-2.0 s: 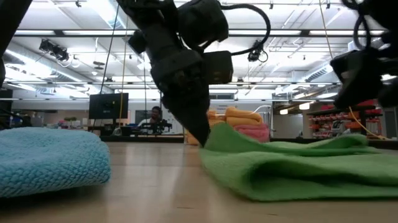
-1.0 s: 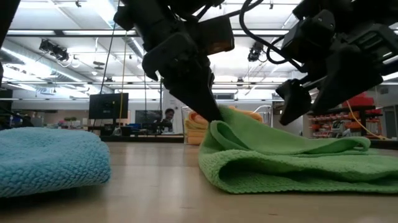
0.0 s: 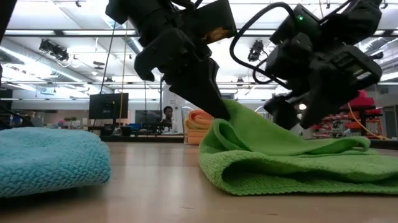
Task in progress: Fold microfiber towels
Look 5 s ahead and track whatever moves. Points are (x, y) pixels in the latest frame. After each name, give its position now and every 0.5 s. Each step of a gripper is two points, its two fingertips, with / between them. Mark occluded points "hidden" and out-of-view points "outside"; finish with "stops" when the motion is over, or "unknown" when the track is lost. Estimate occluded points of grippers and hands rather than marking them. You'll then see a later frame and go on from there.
green microfiber towel: (297, 158) (296, 158) (295, 160) (295, 162) (295, 163) (296, 161) (296, 157) (286, 138) (264, 129) (265, 129) (269, 133)
robot's left gripper: (228, 119)/(228, 120) (225, 121)/(224, 121) (211, 129)/(210, 130) (210, 129)/(209, 130) (218, 126)/(223, 125) (215, 153)/(222, 152) (226, 148)/(227, 148) (225, 126)/(226, 127) (220, 118)/(220, 119) (226, 118)/(226, 120) (230, 128)/(230, 130)
robot's right gripper: (306, 129)/(275, 141) (307, 149)/(277, 157) (321, 152)/(297, 157) (321, 155)/(313, 157) (327, 156)/(323, 157) (324, 151)/(320, 151) (331, 140)/(326, 139) (314, 122)/(310, 120) (289, 110)/(287, 107) (295, 115)/(292, 112) (304, 123)/(301, 120)

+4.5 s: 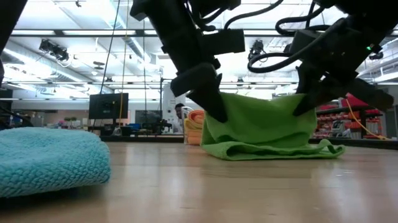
green microfiber towel: (265, 129) (269, 133) (274, 136) (278, 139) (282, 143) (285, 144) (285, 145) (285, 145) (288, 146) (292, 145) (292, 144)
robot's left gripper: (226, 118)/(226, 120) (230, 128)/(230, 130) (234, 140)/(234, 142) (239, 141)/(239, 144) (239, 139)/(238, 147) (241, 111)/(241, 113) (253, 131)/(260, 135) (252, 135)/(257, 140) (232, 121)/(226, 134) (229, 113)/(224, 124) (229, 118)/(230, 126)
robot's right gripper: (295, 115)/(292, 112) (304, 123)/(301, 120) (316, 137)/(312, 134) (353, 152)/(328, 143) (374, 156)/(337, 147) (363, 107)/(330, 108) (321, 99)/(298, 101) (332, 133)/(310, 131) (344, 149)/(321, 144) (340, 134)/(317, 131) (362, 116)/(330, 118)

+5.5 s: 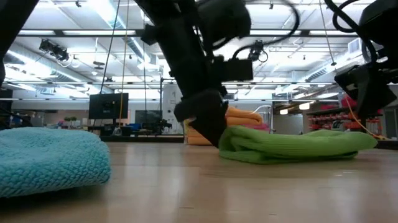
green microfiber towel: (294, 145) (344, 149) (354, 150) (354, 150) (354, 150) (354, 150) (354, 150) (354, 150) (354, 150) (358, 134) (358, 132)
robot's left gripper: (230, 146)/(230, 153) (287, 130)/(286, 145) (313, 94)/(324, 107) (350, 57)/(388, 56) (383, 69)/outside (364, 102)/outside (339, 126)/(363, 169) (333, 144)/(343, 176) (335, 163)/(336, 165) (396, 110)/outside (367, 105)/(374, 103)
robot's right gripper: outside/(359, 116) outside/(391, 109) outside/(386, 102) outside/(383, 102) outside/(384, 99) outside/(383, 98) outside/(383, 98) outside/(379, 96) outside/(377, 88) outside/(353, 113) outside/(358, 148)

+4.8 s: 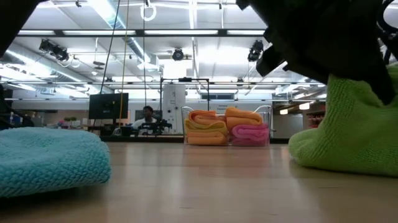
green microfiber towel: (359, 130) (356, 135) (356, 136) (355, 135) (353, 133) (350, 136) (350, 139) (353, 139) stops
robot's left gripper: (385, 100)/(389, 99) (343, 122)/(346, 122) (342, 130)/(345, 130) (346, 130)/(350, 130) (344, 117)/(348, 117) (325, 121)/(329, 121) (332, 136)/(342, 138) (329, 113)/(355, 116) (315, 100)/(329, 102) (273, 98)/(278, 96) (296, 101)/(297, 99)
robot's right gripper: outside/(356, 144) outside/(365, 145) (392, 105)/(354, 104) (337, 142)/(326, 132) (342, 159)/(326, 148) (357, 162)/(336, 151) (371, 164)/(345, 152) stops

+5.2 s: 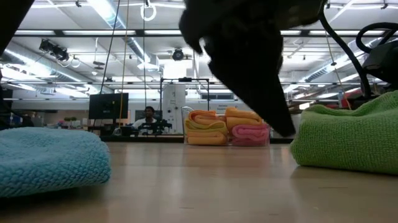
green microfiber towel: (354, 136) (354, 136) (354, 136) (354, 137) (354, 137) (354, 139) (353, 140) (352, 147) (352, 146) (351, 141) (349, 139)
robot's left gripper: (290, 131)/(291, 132) (337, 77)/(338, 76) (358, 98)/(371, 93) (346, 109)/(362, 106) (344, 107)/(360, 103) (338, 134)/(361, 132) (367, 94)/outside (366, 136)/outside (373, 112)/outside (358, 103)/(391, 98) (329, 121)/(350, 119)
robot's right gripper: (373, 164)/(347, 152) (373, 163)/(346, 152) (372, 162)/(346, 151) (373, 162)/(346, 151) (373, 162)/(346, 151) (373, 162)/(346, 151) (373, 162)/(346, 151) (372, 161)/(345, 150) (376, 162)/(347, 149) outside/(369, 117) outside

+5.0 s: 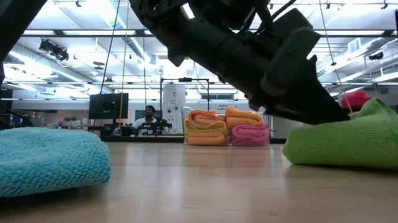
green microfiber towel: (349, 139) (346, 141) (344, 141) (345, 141) (353, 135) (367, 125) (330, 60) (277, 74) (261, 88) (244, 102) (245, 105)
robot's left gripper: (329, 121)/(350, 119) (322, 136)/(339, 136) (316, 139)/(332, 140) (322, 138)/(338, 139) (325, 123)/(339, 123) (312, 112)/(322, 111) (286, 52)/(289, 47) (245, 92)/(245, 92) (211, 81)/(211, 81) (181, 58)/(181, 58) (173, 40)/(173, 39)
robot's right gripper: outside outside/(347, 101) outside/(340, 113) (380, 168)/(335, 124) (368, 153)/(357, 143) outside/(392, 109) (337, 52)/(333, 49) (279, 68)/(278, 66) (252, 79)/(251, 77) (243, 96)/(242, 94) (242, 113)/(241, 111)

